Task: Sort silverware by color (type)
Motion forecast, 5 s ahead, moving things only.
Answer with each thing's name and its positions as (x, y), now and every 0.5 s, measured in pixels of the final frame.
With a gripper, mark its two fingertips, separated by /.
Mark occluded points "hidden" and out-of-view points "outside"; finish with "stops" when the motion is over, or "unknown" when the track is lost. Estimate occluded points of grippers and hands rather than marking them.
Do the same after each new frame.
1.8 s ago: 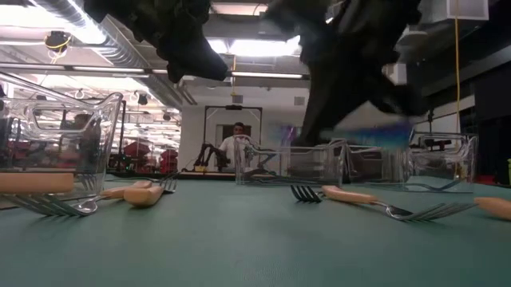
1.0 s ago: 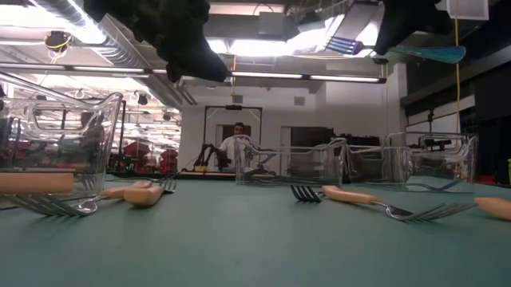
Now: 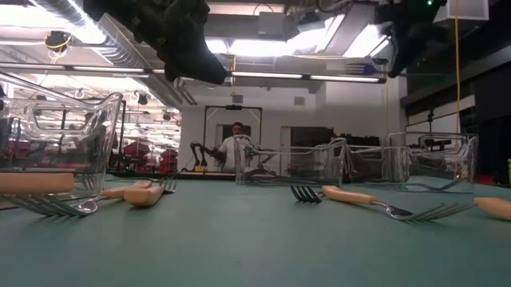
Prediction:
iridescent metal fork: (391, 74) (397, 92) (390, 119) (385, 143) (388, 160) (397, 180) stops
robot's left gripper: (224, 81)/(226, 76) (223, 82)/(225, 77) (220, 85)/(223, 81) (220, 86)/(222, 82) (218, 88)/(220, 84) (218, 88)/(220, 84) (216, 94)/(221, 87) (179, 128)/(186, 122) (118, 143)/(127, 139) (74, 148)/(86, 148) (68, 168)/(81, 169)
robot's right gripper: (391, 77)/(391, 77) (397, 93)/(397, 93) (391, 124)/(391, 124) (390, 144)/(390, 144) (389, 148)/(385, 148) (390, 148)/(381, 149) (390, 147)/(382, 147) (390, 135)/(382, 135) (391, 115)/(385, 112) (391, 108)/(386, 105) (390, 108)/(386, 106)

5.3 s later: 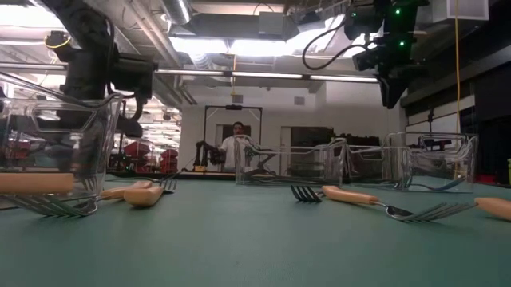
iridescent metal fork: (85, 182) (85, 182) (84, 182) (81, 182) (92, 176) (149, 146) (199, 122) (217, 102) (228, 83) (237, 67) (242, 54)
robot's left gripper: (68, 178)/(82, 178) (60, 186)/(74, 186) (61, 186)/(75, 186) (68, 187)/(73, 186) (90, 180)/(91, 180) (157, 149)/(158, 149) (215, 106)/(216, 106) (233, 80)/(233, 80) (243, 57)/(243, 56) (249, 32)/(250, 32) (251, 19)/(252, 18)
robot's right gripper: (390, 108)/(386, 106) (390, 108)/(386, 106) (390, 108)/(386, 106) (390, 108)/(386, 106) (390, 108)/(386, 106) (385, 109)/(382, 108) (351, 97)/(349, 99) (309, 70)/(307, 75) (270, 60)/(267, 66) (246, 42)/(244, 48) (239, 28)/(238, 34)

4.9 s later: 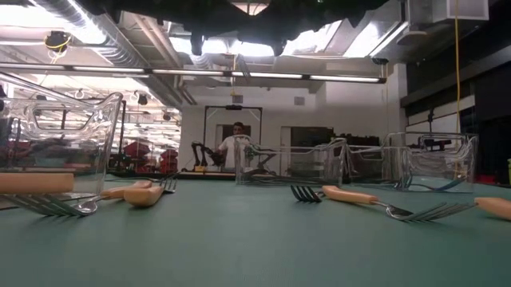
iridescent metal fork: (242, 54) (244, 54) (243, 55) (244, 56) (278, 55) (325, 55) (365, 69) (396, 95) (398, 136) (404, 161) (410, 171)
robot's left gripper: (251, 20)/(251, 19) (251, 19)/(252, 18) (251, 21)/(252, 18) (251, 22)/(252, 18) (250, 26)/(252, 17) (249, 30)/(251, 22) stops
robot's right gripper: (240, 28)/(238, 35) (239, 29)/(238, 33) (239, 32)/(239, 32) (241, 33)/(241, 33) (271, 38)/(271, 38) (321, 37)/(321, 37) (361, 66)/(361, 66) (392, 98)/(392, 98) (399, 145)/(399, 145) (403, 170)/(403, 170) (402, 173)/(403, 173)

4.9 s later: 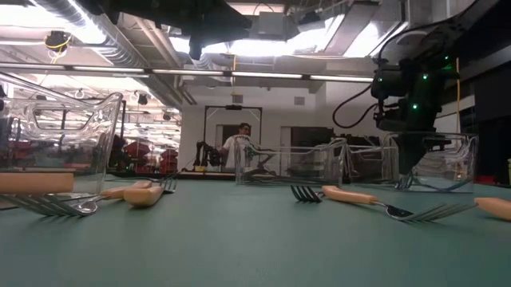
iridescent metal fork: (409, 170) (413, 177) (417, 182) stops
robot's left gripper: (249, 32)/(251, 24) (249, 32)/(251, 24) (249, 32)/(251, 24) (249, 32)/(251, 24) (249, 32)/(251, 24) (249, 32)/(251, 24) (249, 32)/(251, 24) (246, 42)/(248, 35) (245, 47)/(247, 39) stops
robot's right gripper: (402, 173)/(402, 173) (400, 173)/(405, 173) (400, 173)/(405, 173) (396, 156)/(401, 157) (370, 115)/(374, 118) (354, 87)/(357, 92) (378, 66)/(381, 75) (473, 101)/(476, 113) outside outside outside

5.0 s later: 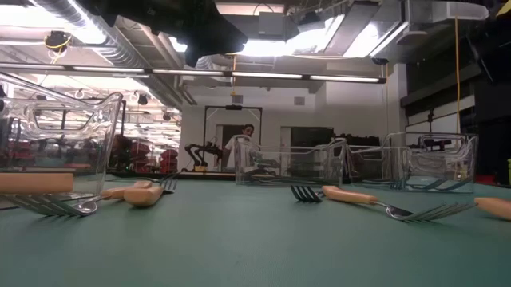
wooden-handled fork: (495, 208) (495, 208) (497, 207) (495, 208) (492, 208) (487, 203) (455, 114) (386, 78) (308, 72) (285, 69) (273, 66)
robot's left gripper: (245, 47)/(247, 40) (245, 47)/(247, 40) (245, 47)/(247, 40) (245, 47)/(247, 40) (245, 47)/(247, 40) (245, 47)/(247, 40) (245, 47)/(247, 40) (245, 47)/(247, 40) (245, 44)/(247, 36) (248, 36)/(249, 28) (250, 24)/(252, 15)
robot's right gripper: outside outside outside outside outside outside (454, 122)/(455, 123) (355, 70)/(355, 71) (290, 62)/(290, 63) (268, 45)/(269, 45) (264, 37)/(264, 37)

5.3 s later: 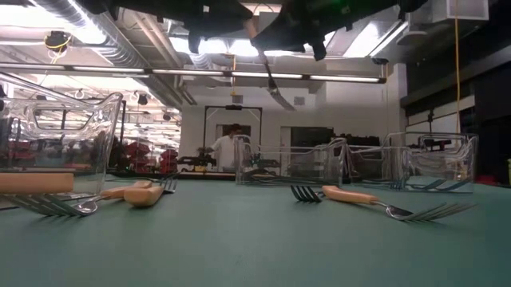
wooden-handled fork: (266, 64) (260, 65) (258, 65) (255, 55) (242, 19) hidden (44, 14) (39, 73) (38, 121) (39, 150) (38, 165)
robot's left gripper: (249, 23)/(252, 15) (249, 23)/(252, 15) (249, 21)/(251, 18) (250, 22)/(251, 18) outside outside (87, 18)/(85, 6) (45, 82)/(42, 72) (48, 136)/(46, 131) (53, 140)/(51, 133) (53, 137)/(50, 127)
robot's right gripper: (256, 45)/(257, 46) (250, 45)/(251, 45) (248, 42)/(250, 44) (249, 45)/(256, 53) (286, 43)/(289, 50) (288, 44)/(291, 51) (289, 46)/(292, 53) stops

